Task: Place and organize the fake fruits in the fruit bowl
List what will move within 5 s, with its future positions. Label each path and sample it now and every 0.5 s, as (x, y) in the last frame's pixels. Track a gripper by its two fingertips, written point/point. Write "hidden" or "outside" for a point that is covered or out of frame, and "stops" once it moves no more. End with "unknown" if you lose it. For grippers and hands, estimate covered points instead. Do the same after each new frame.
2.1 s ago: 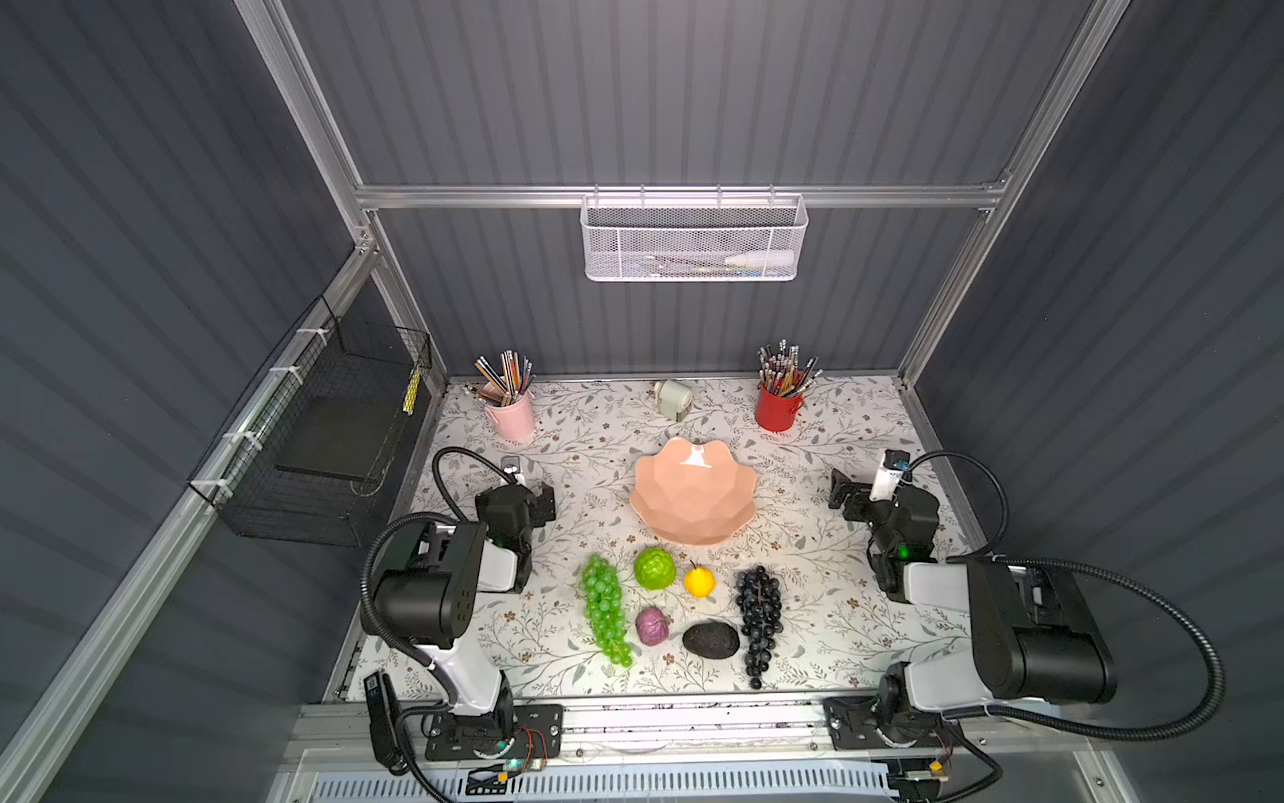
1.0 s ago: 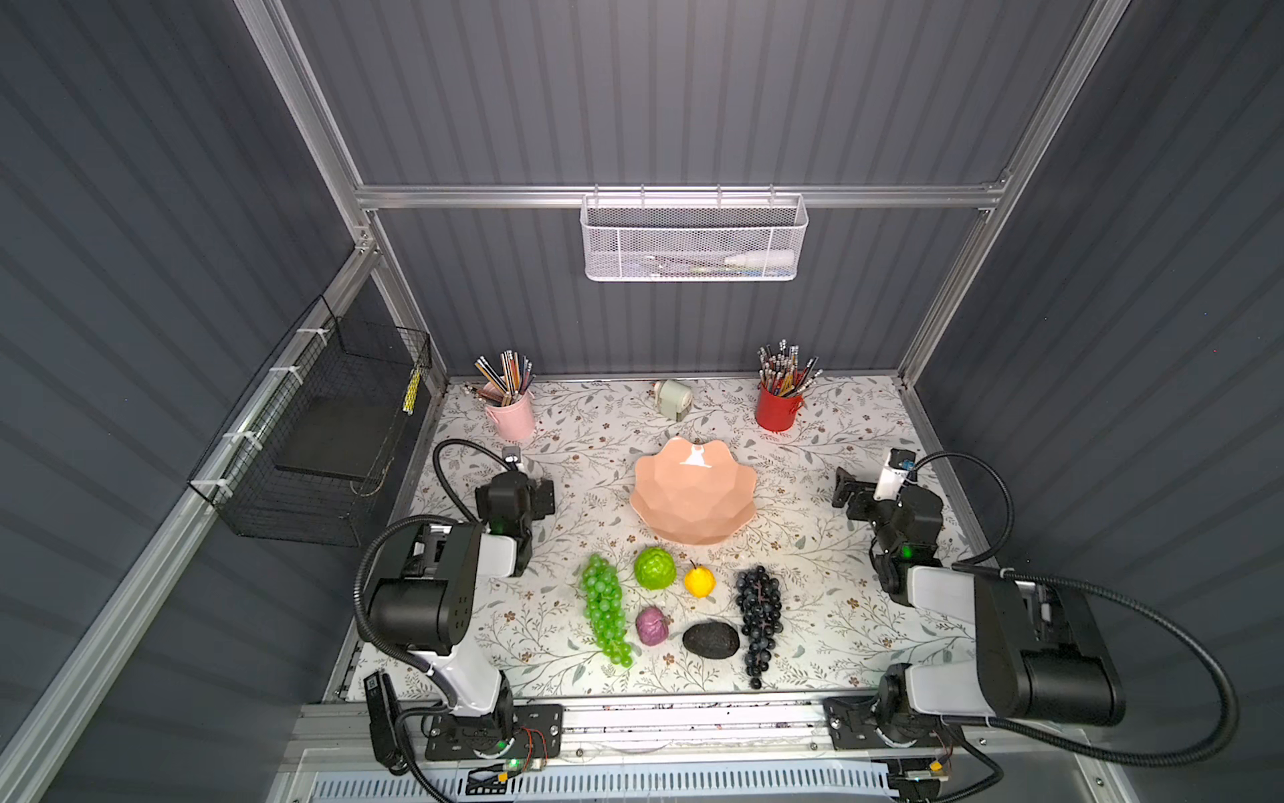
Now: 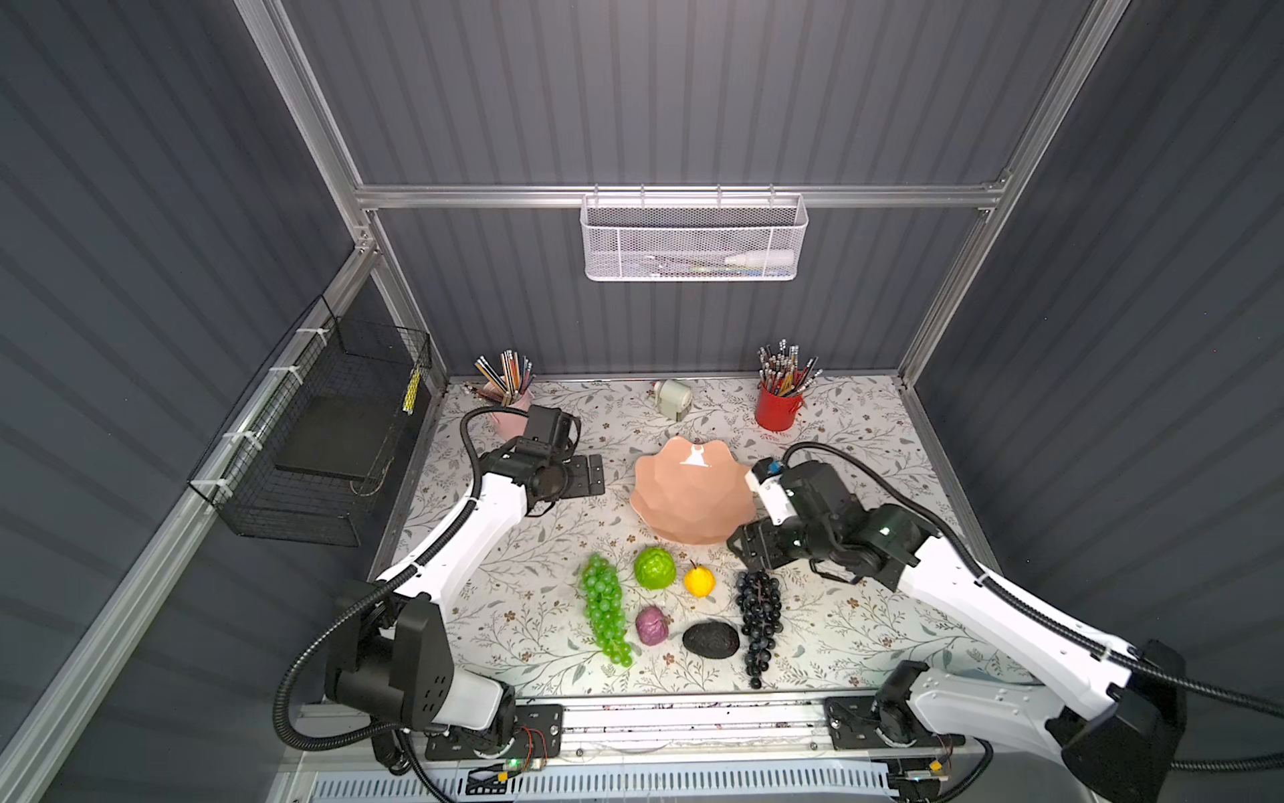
small yellow pear: (700, 580) hidden hidden hidden hidden hidden hidden (696, 486) stops
left gripper: (600, 458)/(604, 492) (596, 467)/(600, 501) (596, 470)/(600, 504) (594, 470)/(598, 504) (592, 467)/(596, 503) (591, 462)/(595, 497) (589, 460)/(593, 496) (586, 462)/(590, 496) (594, 466)/(598, 500) (640, 516)/(616, 530) (681, 567)/(628, 559)
right gripper: (728, 540)/(746, 568) (681, 570)/(699, 596) (676, 576)/(694, 602) (678, 574)/(696, 600) (695, 551)/(712, 577) (700, 464)/(714, 492) (686, 467)/(699, 493) (680, 472)/(694, 496) (676, 466)/(690, 492) (704, 461)/(716, 491) (730, 475)/(740, 508)

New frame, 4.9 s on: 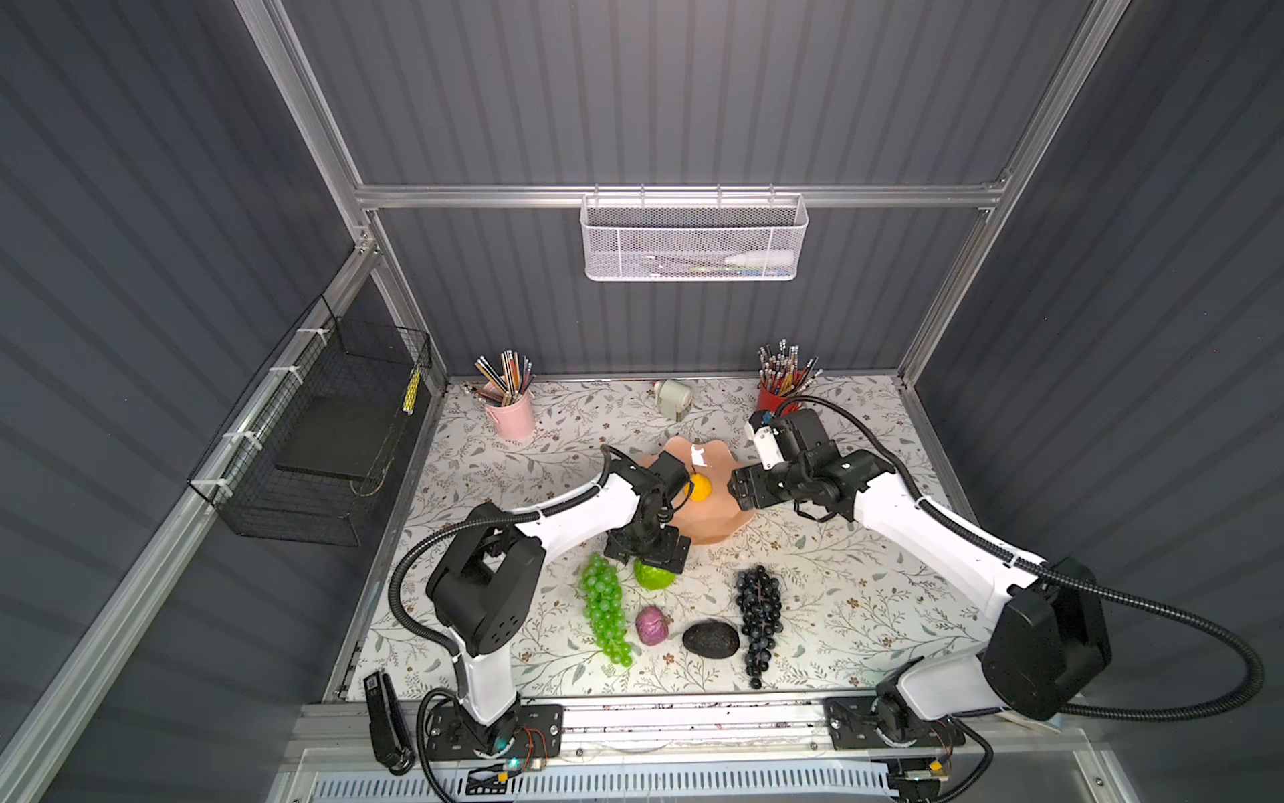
round bumpy green fruit: (654, 568) (651, 568) (648, 565) (652, 478) (662, 474) (669, 472) (672, 468) (665, 501) (666, 504) (664, 504) hidden
left gripper: (682, 566)/(628, 558) (676, 569)/(628, 561) (671, 567)/(626, 557) (674, 480)/(630, 476) (684, 476)/(642, 471) (691, 476)/(647, 470) (694, 467)/(650, 463) (687, 473)/(640, 469) (677, 493)/(629, 489) (686, 515)/(640, 507) (682, 503)/(638, 497)
right gripper: (730, 476)/(740, 508) (729, 474)/(739, 508) (727, 472)/(737, 506) (724, 470)/(734, 504) (733, 481)/(744, 516) (734, 484)/(746, 518) (731, 492)/(746, 525) (722, 506)/(739, 536) (719, 522)/(738, 552) stops

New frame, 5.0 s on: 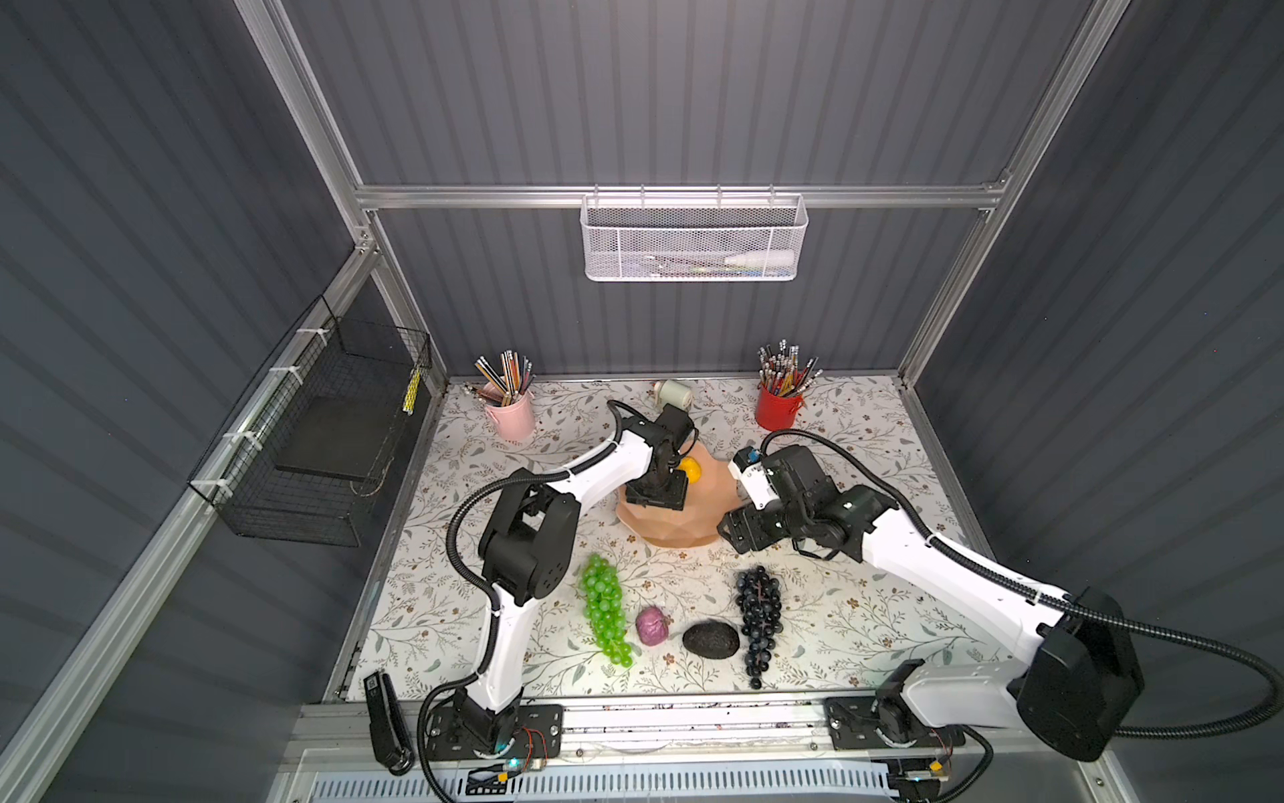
dark avocado: (710, 638) (710, 638) (710, 638) (709, 641) (712, 610) (716, 530) (712, 502) (712, 501) (704, 502) stops
left gripper: (682, 504)/(638, 498) (680, 496)/(636, 488) (669, 474)/(655, 499) (656, 462)/(651, 497) (642, 464)/(639, 502) (626, 464)/(626, 503) (618, 474)/(619, 514) (621, 466)/(622, 507) (626, 458)/(627, 498) (646, 489)/(643, 527) (676, 554)/(668, 590)
right gripper: (718, 524)/(738, 554) (698, 570)/(724, 594) (687, 622)/(720, 647) (686, 641)/(721, 668) (695, 601)/(722, 632) (711, 510)/(723, 547) (714, 482)/(724, 515) (714, 482)/(724, 513) (710, 475)/(721, 504) (709, 469)/(723, 497) (718, 472)/(735, 502)

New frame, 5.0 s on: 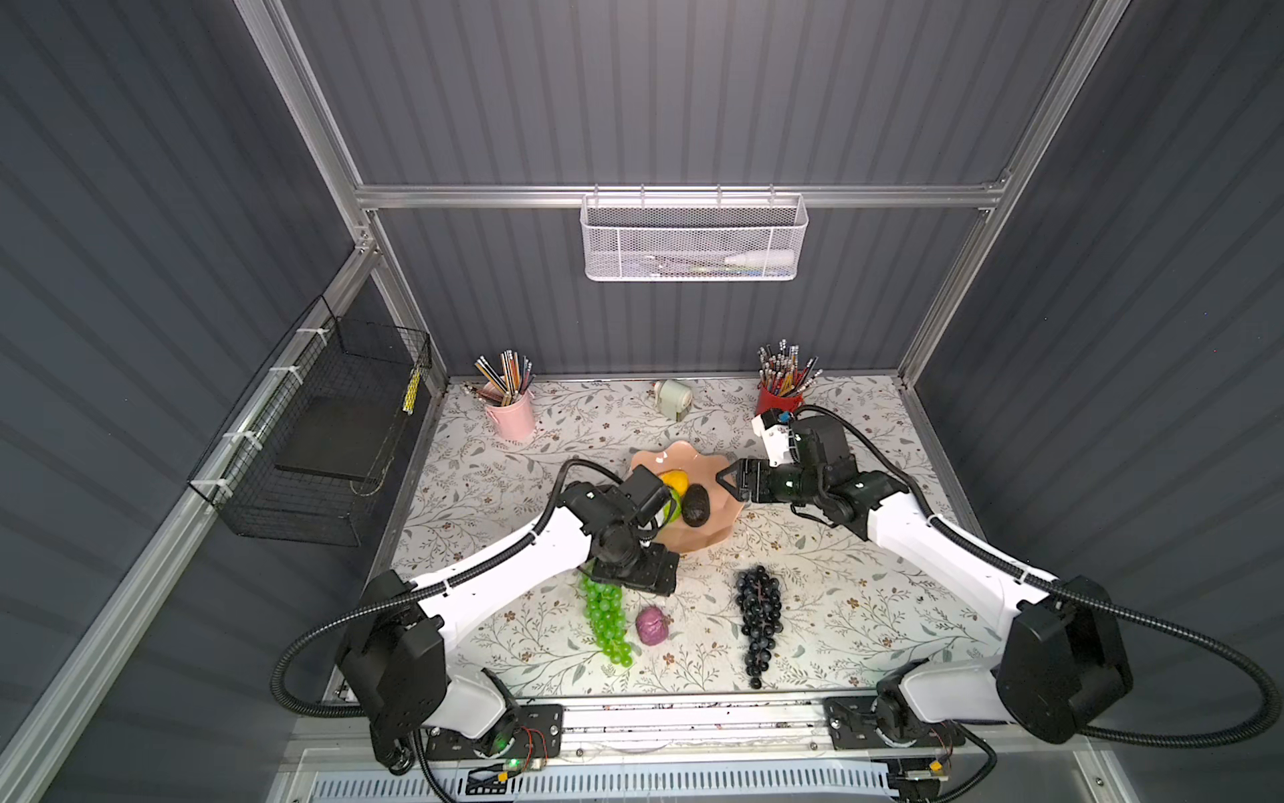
round purple fruit: (652, 624) (652, 624) (652, 624) (652, 620) (652, 615) hidden hidden (668, 512) stops
left gripper: (678, 558)/(670, 594) (673, 605)/(637, 608) (678, 630)/(630, 622) (676, 631)/(632, 621) (673, 624)/(634, 614) (677, 573)/(639, 564) (682, 512)/(646, 504) (686, 518)/(650, 510) (684, 526)/(648, 518) (687, 521)/(647, 513) (680, 513)/(647, 516)
right gripper: (718, 472)/(736, 502) (717, 475)/(735, 505) (714, 480)/(732, 512) (715, 491)/(733, 522) (716, 498)/(734, 529) (717, 493)/(734, 524) (718, 484)/(734, 516) (718, 486)/(734, 518) (718, 486)/(734, 518) (718, 486)/(734, 518) (727, 502)/(742, 532)

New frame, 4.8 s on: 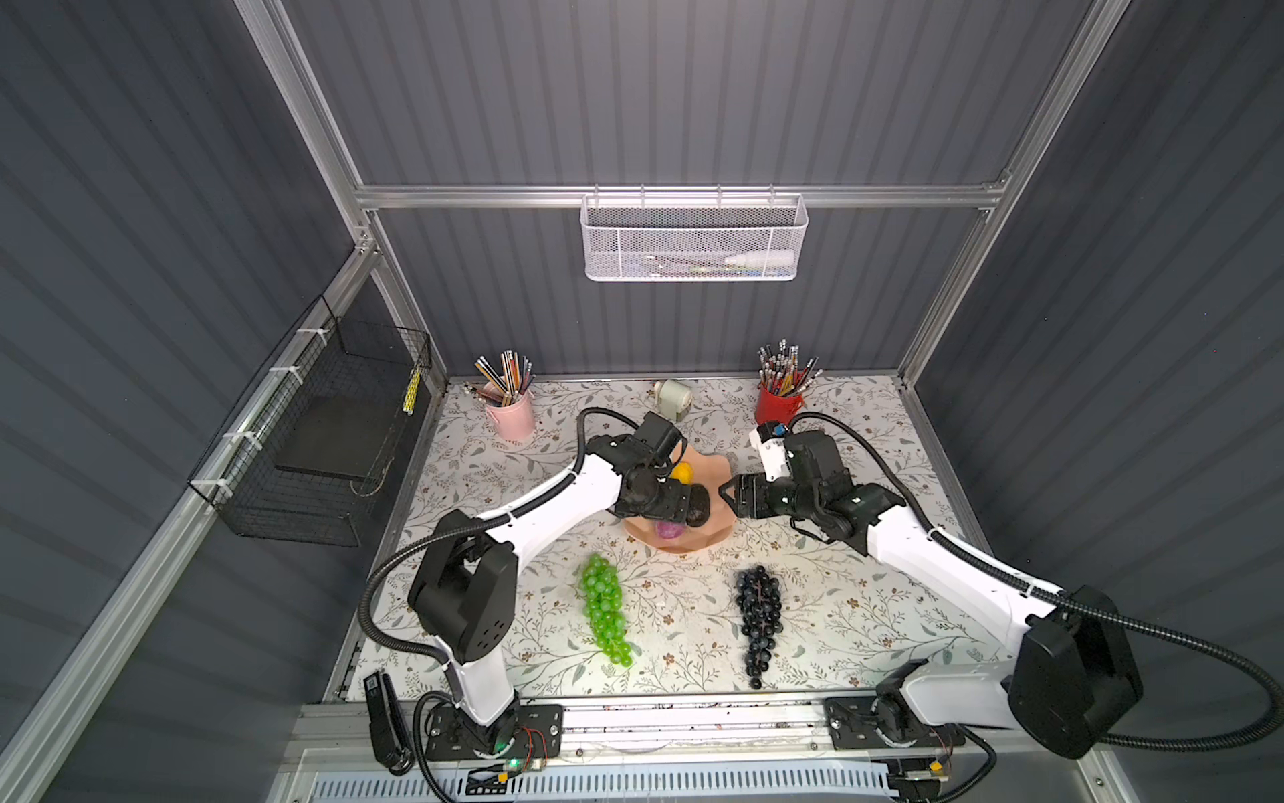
black grape bunch: (758, 618) (758, 618) (758, 618) (758, 618) (758, 618) (758, 618) (758, 618) (758, 618) (758, 617) (760, 614) (772, 582)
left gripper: (688, 518)/(646, 510) (667, 505)/(650, 526) (653, 498)/(651, 537) stops
right gripper: (718, 486)/(734, 518) (741, 527)/(754, 554) (753, 553)/(766, 575) (748, 556)/(763, 573) (744, 559)/(761, 571) (744, 558)/(761, 568) (748, 554)/(763, 566) (749, 557)/(762, 567) (748, 564)/(757, 571) (754, 556)/(762, 562) (768, 534)/(776, 542)

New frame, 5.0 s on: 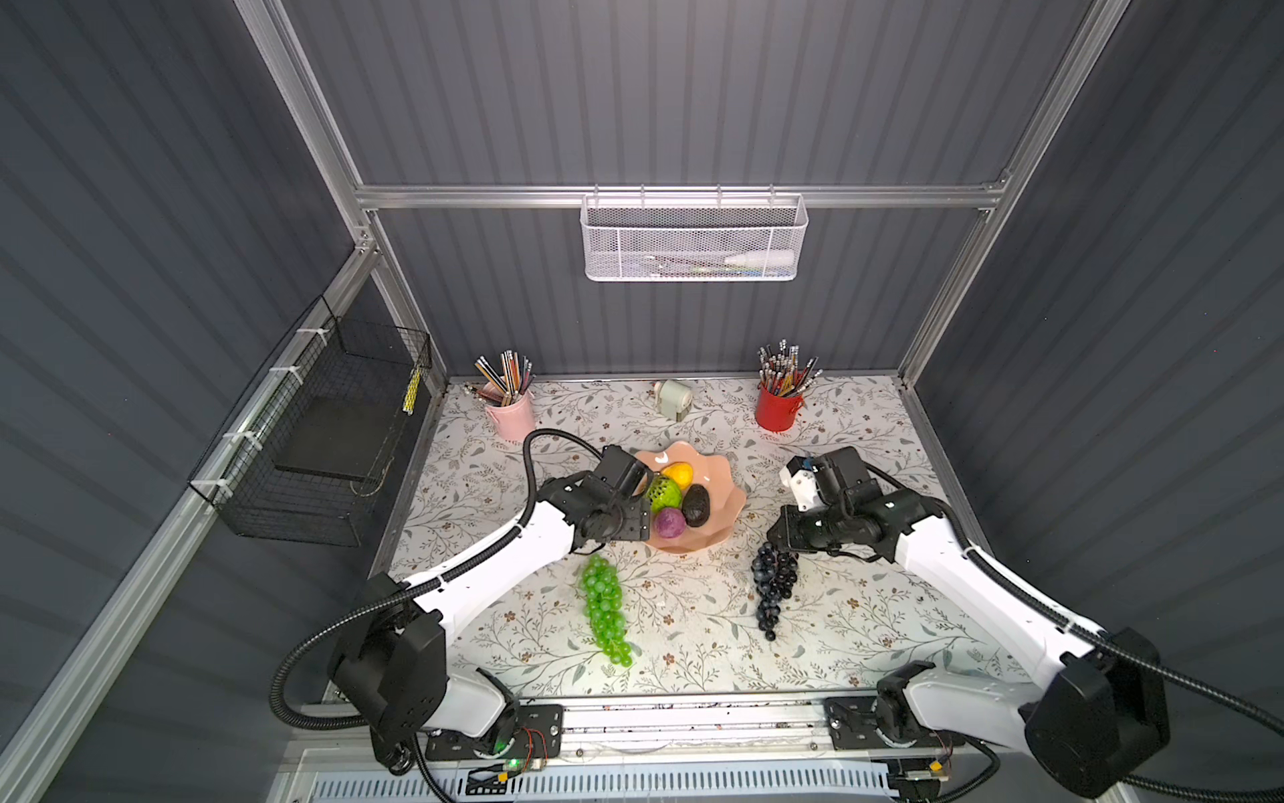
black grape bunch: (772, 582) (772, 516) (706, 494) (690, 496) (682, 506) (697, 507) (709, 508) stops
left gripper: (650, 500)/(648, 540) (648, 498)/(646, 538) (634, 500)/(634, 540) (626, 502)/(628, 542) (624, 502)/(626, 542) (626, 503)/(628, 543) (629, 503)/(631, 543) (632, 502)/(633, 542) (635, 502)/(636, 542) (628, 516)/(619, 547) (613, 540)/(587, 556)
right gripper: (768, 534)/(776, 542) (768, 470)/(774, 480) (704, 452)/(710, 460) (680, 458)/(686, 466) (670, 466)/(676, 474) (691, 465)/(697, 473) (710, 464)/(716, 472) (711, 457)/(718, 465) (701, 448)/(711, 460) (693, 449)/(706, 465) (688, 454)/(703, 474)

